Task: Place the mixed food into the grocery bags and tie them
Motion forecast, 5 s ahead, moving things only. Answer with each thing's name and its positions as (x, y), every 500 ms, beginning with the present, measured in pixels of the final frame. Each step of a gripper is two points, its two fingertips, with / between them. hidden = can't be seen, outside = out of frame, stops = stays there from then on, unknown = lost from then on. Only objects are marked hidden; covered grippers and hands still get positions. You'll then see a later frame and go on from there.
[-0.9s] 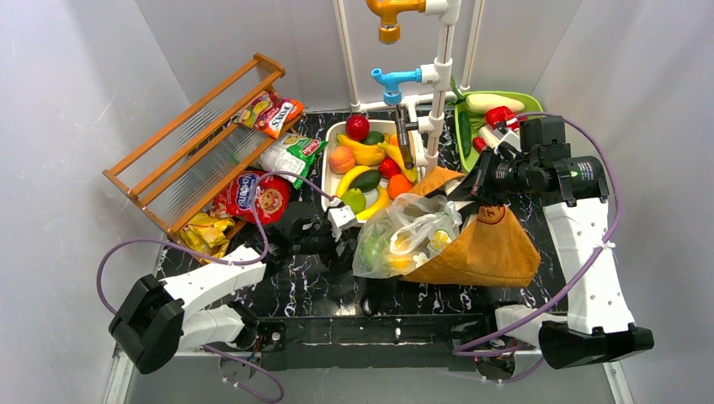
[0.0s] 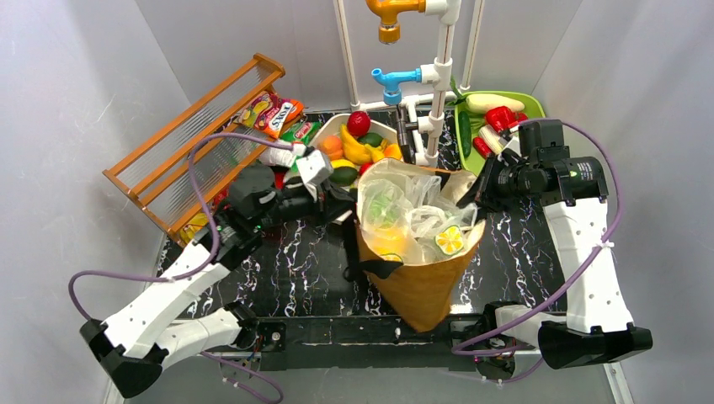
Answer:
orange tote bag: (419, 246) (428, 235) (444, 226) (478, 223) (496, 221) (512, 221) (523, 229) (528, 237) stops
clear plastic bag of food: (413, 221) (433, 225) (455, 231) (480, 237) (496, 238) (516, 239) (535, 239) hidden hidden hidden hidden
robot's left gripper: (360, 199)/(361, 201) (365, 208)/(366, 210) (389, 193)/(390, 194) (441, 185)/(442, 186) (482, 184)/(483, 185) (514, 178)/(515, 179) (520, 166)/(521, 168) (503, 153)/(524, 178) (486, 149)/(510, 178) (450, 140)/(477, 173) (358, 167)/(391, 193)
robot's right gripper: (459, 206)/(459, 206) (456, 226)/(456, 226) (449, 208)/(449, 208) (477, 213)/(477, 213) (521, 220)/(521, 220) (536, 219)/(536, 219) (522, 222)/(558, 235) (521, 202)/(559, 216) (512, 186)/(549, 200) (492, 178)/(526, 187) (476, 180)/(506, 191)

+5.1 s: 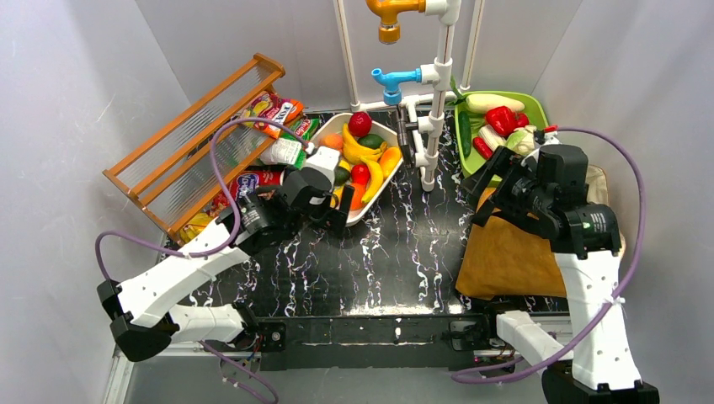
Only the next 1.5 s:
robot's left gripper: (306, 199)/(344, 212) (288, 222)/(325, 224) (281, 217)/(318, 215) (275, 214)/(313, 210)
robot's right gripper: (464, 182)/(491, 196) (441, 176)/(464, 187) (440, 172)/(462, 180) (439, 168)/(461, 177)

